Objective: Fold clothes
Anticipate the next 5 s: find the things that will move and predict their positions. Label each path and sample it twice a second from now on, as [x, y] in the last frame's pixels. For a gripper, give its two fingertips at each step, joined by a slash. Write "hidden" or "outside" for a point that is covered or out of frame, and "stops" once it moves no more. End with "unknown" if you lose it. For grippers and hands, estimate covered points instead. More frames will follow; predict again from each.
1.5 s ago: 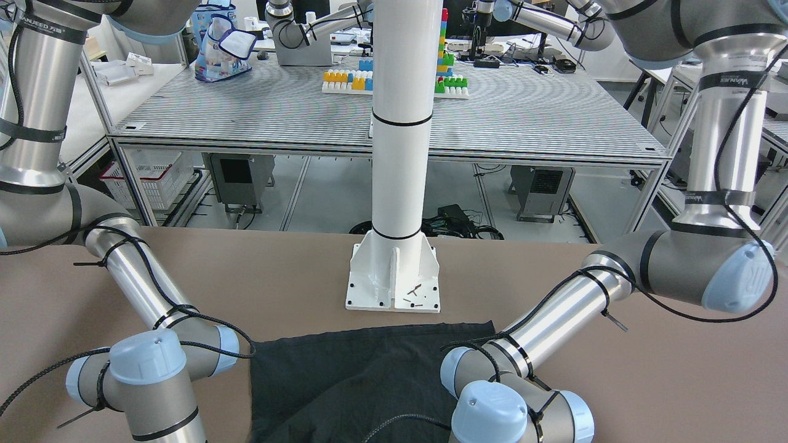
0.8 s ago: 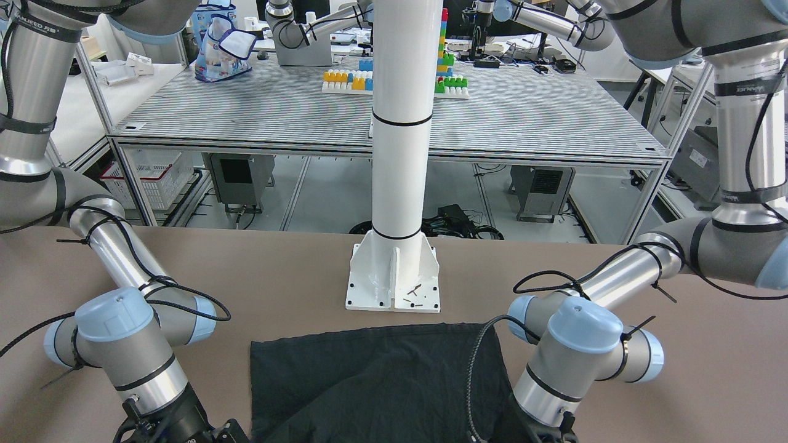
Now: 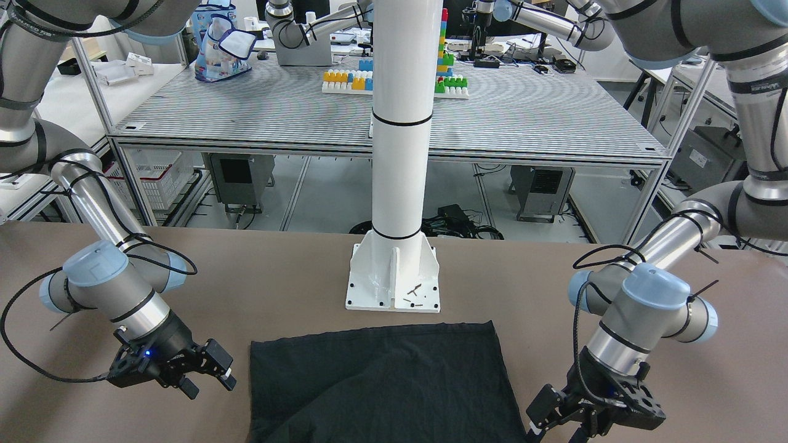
left gripper: [196, 396]/[234, 386] [216, 379]/[250, 368] [234, 363]/[265, 350] [238, 358]/[268, 347] [242, 354]/[271, 343] [247, 350]/[273, 341] [254, 348]/[271, 341] [260, 346]/[269, 342] [265, 344]/[269, 342] stops
right gripper: [529, 441]/[569, 442] [517, 413]/[553, 423] [506, 387]/[538, 404] [503, 382]/[535, 400] [500, 378]/[533, 396] [496, 371]/[529, 390] [492, 359]/[524, 377] [488, 347]/[519, 365] [483, 336]/[514, 351] [479, 326]/[509, 335] [478, 324]/[507, 332]

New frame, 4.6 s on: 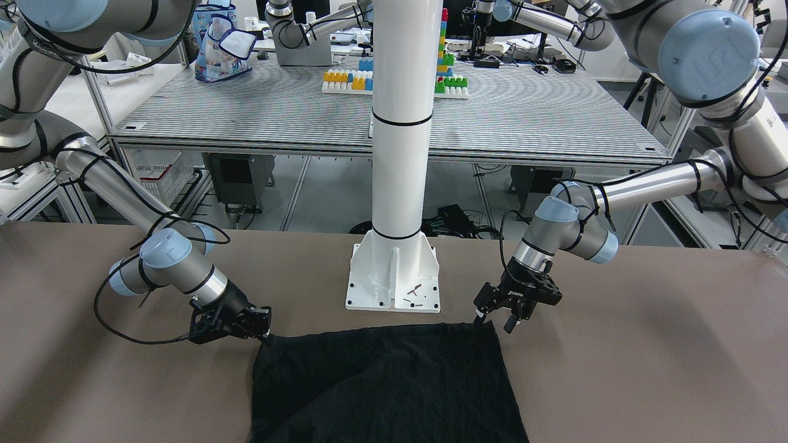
black T-shirt: [385, 388] [386, 388] [387, 387] [387, 387] [388, 387] [387, 383] [386, 378] [386, 365] [387, 352] [388, 338] [388, 360]
left gripper: [267, 343]/[271, 341] [269, 342]/[273, 339] [271, 341]/[275, 338] [272, 340]/[276, 337] [273, 339]/[277, 336] [274, 325]/[278, 323] [276, 306]/[278, 304] [274, 288]/[275, 286] [271, 270]/[272, 267] [269, 252]/[269, 249] [259, 290]/[260, 286]
right gripper: [478, 324]/[507, 331] [478, 324]/[507, 332] [480, 325]/[505, 332] [481, 324]/[497, 329] [483, 324]/[490, 326] [489, 315]/[493, 317] [496, 304]/[500, 305] [501, 286]/[504, 288] [504, 267]/[507, 269] [508, 248]/[510, 251] [512, 295]/[515, 297]

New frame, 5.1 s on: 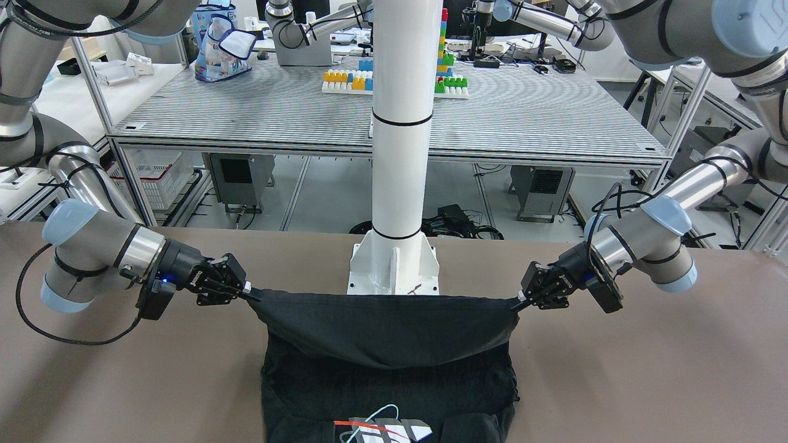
black T-shirt: [388, 365] [387, 379] [387, 393] [387, 406] [385, 410] [384, 413] [384, 414] [384, 416] [384, 418] [383, 421] [382, 425]
left gripper: [256, 299]/[257, 295] [249, 332]/[251, 328] [242, 365]/[245, 361] [235, 398]/[238, 394] outside outside outside outside outside outside outside
right gripper: [513, 306]/[516, 309] [521, 339]/[524, 341] [529, 371]/[533, 374] [537, 403]/[541, 407] outside outside outside outside outside outside outside

